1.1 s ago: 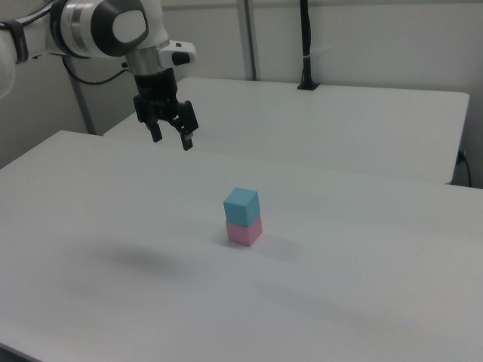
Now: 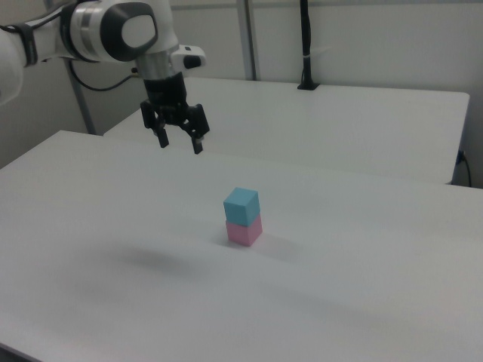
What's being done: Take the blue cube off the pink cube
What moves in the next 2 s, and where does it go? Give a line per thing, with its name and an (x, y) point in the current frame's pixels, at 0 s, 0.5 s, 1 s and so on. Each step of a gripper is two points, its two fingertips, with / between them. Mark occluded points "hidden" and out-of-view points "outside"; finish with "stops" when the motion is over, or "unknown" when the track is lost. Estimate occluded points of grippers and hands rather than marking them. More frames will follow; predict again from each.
blue cube: (241, 207) (241, 207) (243, 207) (219, 206) (181, 205)
gripper: (198, 152)/(167, 147) (240, 188)/(210, 182) (260, 209)/(232, 204) (242, 205)/(223, 202) (180, 203)/(164, 201)

